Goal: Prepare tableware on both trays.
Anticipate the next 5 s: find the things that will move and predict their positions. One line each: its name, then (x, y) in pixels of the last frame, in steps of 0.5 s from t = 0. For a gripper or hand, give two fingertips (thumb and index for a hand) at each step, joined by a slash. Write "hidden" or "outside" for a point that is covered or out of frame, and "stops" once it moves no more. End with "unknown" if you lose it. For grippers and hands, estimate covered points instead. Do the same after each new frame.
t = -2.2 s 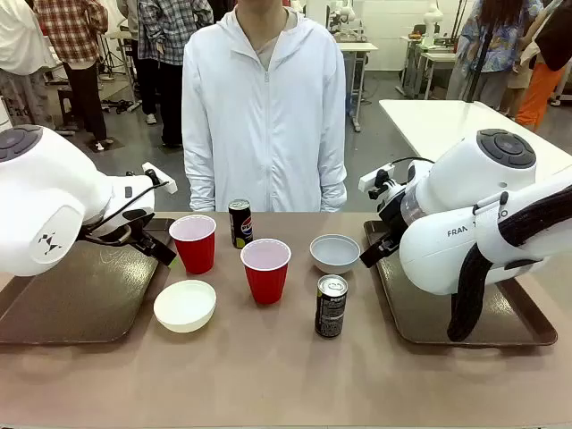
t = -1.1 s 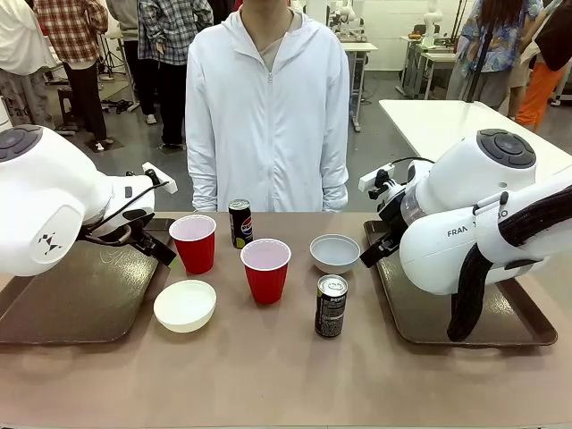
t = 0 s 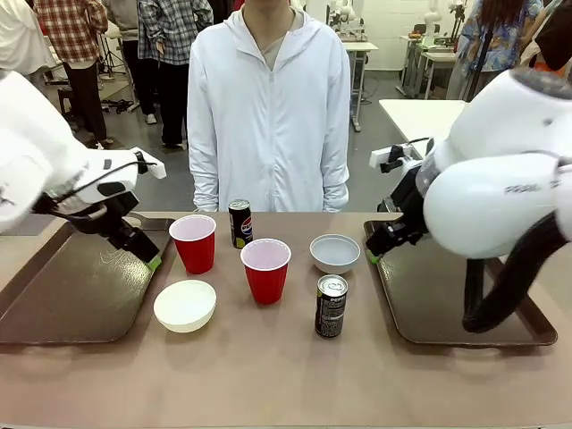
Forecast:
red plastic cup: (194, 243) (194, 243) (194, 243) (194, 243) (194, 243) (194, 243) (194, 243) (194, 243) (194, 243) (194, 244) (221, 173)
hand on the left: outside outside outside outside outside outside outside outside (202, 195)/(185, 208) (214, 231)/(174, 247) (243, 173)/(211, 188)
robot's left gripper: (158, 269)/(128, 248) (135, 284)/(104, 266) (135, 272)/(106, 265) (46, 206)/(45, 237) (29, 210)/(29, 248) (29, 212)/(27, 250) stops
robot's right gripper: (409, 243)/(373, 258) (443, 269)/(402, 281) (443, 267)/(406, 269) (499, 253)/(498, 219) (522, 267)/(525, 225) (526, 270)/(528, 226) (526, 270)/(528, 227) (526, 270)/(528, 227) (526, 270)/(528, 227) (526, 270)/(527, 226) (510, 224)/(488, 181)

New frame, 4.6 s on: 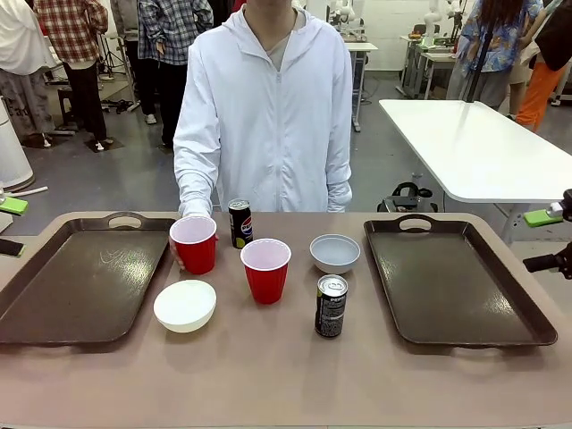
red plastic cup: (194, 244) (227, 156) (243, 96) (192, 146) (150, 173) (108, 200) (74, 222) stops
grey-blue bowl: (335, 254) (335, 254) (335, 254) (335, 254) (335, 254) (335, 254) (335, 254) (335, 254) (335, 254) (333, 254) (323, 252)
hand on the left: (217, 238)/(175, 254) (250, 157)/(220, 172) (264, 101)/(245, 118) (211, 141)/(200, 167) (192, 165)/(179, 182) (173, 189)/(159, 197) outside outside outside outside outside
robot's right gripper: (525, 266)/(525, 223) (501, 215)/(474, 175) (451, 199)/(407, 181) (425, 205)/(385, 194) (433, 201)/(392, 189) (389, 211)/(350, 207) (369, 231)/(330, 233) (365, 235)/(327, 236) (361, 242)/(325, 241) (350, 247)/(330, 247) (339, 248)/(338, 248)

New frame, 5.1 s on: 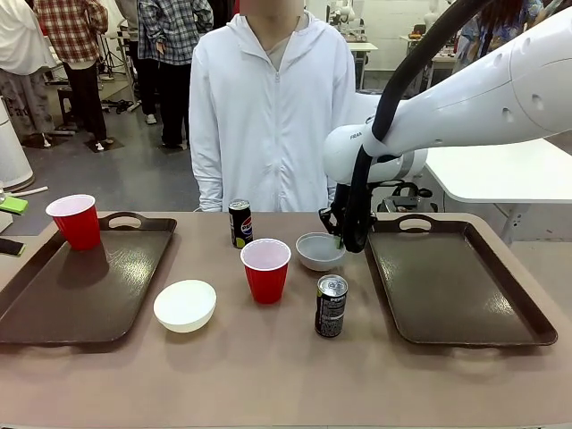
black Pepsi can: (240, 223) (240, 223) (240, 223) (240, 224) (307, 209) (400, 219) (424, 234) stops
grey-blue bowl: (321, 251) (327, 231) (380, 226) (430, 252) (436, 256) (450, 272) (477, 294) (458, 273) (441, 265) (437, 270) (437, 271)
hand on the right: outside outside (279, 198)/(286, 208) (240, 212)/(240, 224) (299, 199)/(303, 211) (385, 219)/(408, 222) (405, 234)/(442, 237) (383, 216)/(399, 217) outside outside outside
robot's right gripper: (339, 248)/(338, 248) (349, 227)/(348, 227) (406, 221)/(404, 221) (459, 250)/(457, 250) (459, 249)/(458, 249) (468, 260)/(466, 260) (515, 293)/(513, 293) (487, 281)/(485, 281) (463, 263)/(462, 263) (471, 273)/(450, 269) (478, 272)/(455, 268)

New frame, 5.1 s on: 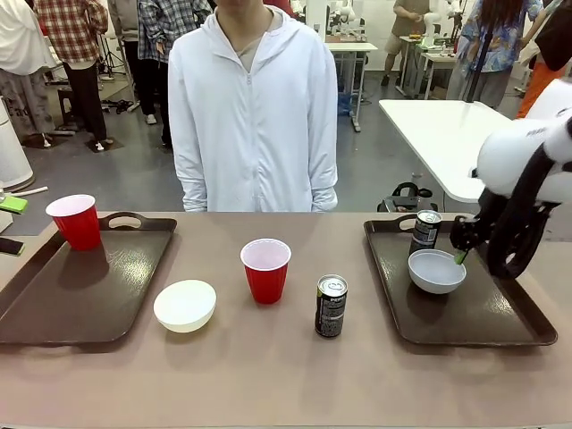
black Pepsi can: (331, 306) (331, 306) (331, 306) (331, 306) (331, 306) (331, 306) (330, 305) (299, 190) (248, 79) (198, 137) (147, 195)
hand on the left: outside outside outside (218, 180)/(216, 194) (265, 193)/(260, 207) (334, 253)/(325, 275) (332, 274)/(329, 309) (291, 170)/(295, 195) (232, 69)/(266, 84) (191, 127)/(202, 134) (150, 184)/(138, 184)
robot's left gripper: (27, 211)/(25, 249) (27, 211)/(25, 249) (27, 211)/(25, 249) (27, 211)/(25, 249) (27, 211)/(25, 249) (28, 211)/(26, 249) (32, 175)/(6, 202) (88, 174)/(49, 185) (147, 207)/(101, 208) (146, 214)/(98, 213) (151, 239)/(108, 236)
robot's right gripper: (485, 268)/(457, 264) (535, 255)/(482, 251) (546, 254)/(491, 250) (543, 255)/(489, 251) (543, 255)/(489, 251) (543, 254)/(489, 250) outside/(570, 200) outside outside outside outside

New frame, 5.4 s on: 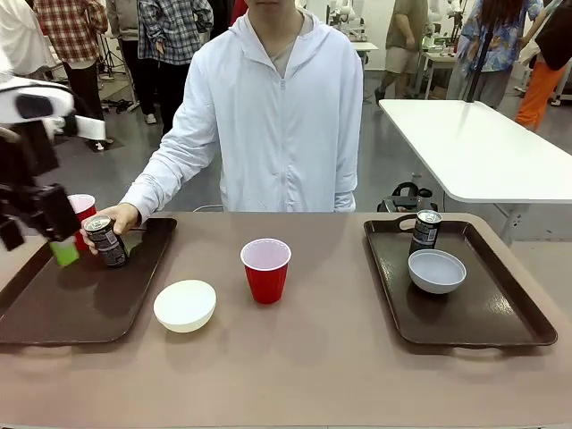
red plastic cup: (265, 270) (265, 270) (265, 270) (265, 270) (265, 270) (265, 270) (265, 270) (265, 269) (263, 265) (261, 261) (257, 165)
white bowl: (185, 306) (185, 306) (185, 306) (185, 306) (185, 306) (185, 306) (186, 306) (181, 304) (145, 288) (109, 273) (83, 271)
hand on the left: (117, 231)/(87, 224) (139, 222)/(111, 215) outside outside outside outside outside outside outside outside outside
hand on the right: outside outside outside outside outside outside outside outside outside (251, 246)/(277, 266) (248, 161)/(257, 184)
robot's left gripper: (69, 264)/(22, 249) (80, 252)/(30, 245) (150, 249)/(104, 250) (180, 259)/(139, 257) (194, 276)/(154, 270) (188, 296)/(159, 286) (184, 301)/(165, 293) (181, 300)/(174, 298) (173, 298)/(171, 298) (101, 263)/(100, 263) (53, 268)/(51, 268)

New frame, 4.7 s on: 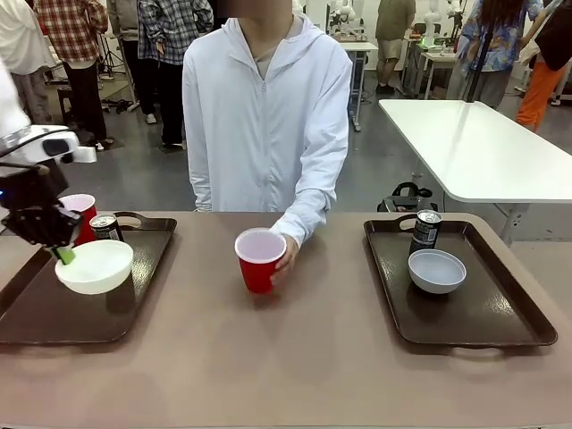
red plastic cup: (260, 259) (256, 102) (273, 106) (358, 189) (390, 220) stops
white bowl: (95, 266) (76, 273) (89, 294) stops
hand on the right: (251, 246)/(277, 266) (247, 104)/(243, 129) (268, 101)/(272, 120) (342, 179)/(376, 188) (367, 213)/(411, 220) outside outside outside outside outside outside
robot's left gripper: (76, 262)/(74, 262) (53, 274)/(51, 274) (76, 292)/(54, 293) (85, 290)/(44, 292) (84, 287)/(41, 288) (55, 258)/(1, 257) (54, 259)/outside (54, 259)/outside (35, 219)/(16, 232) outside outside

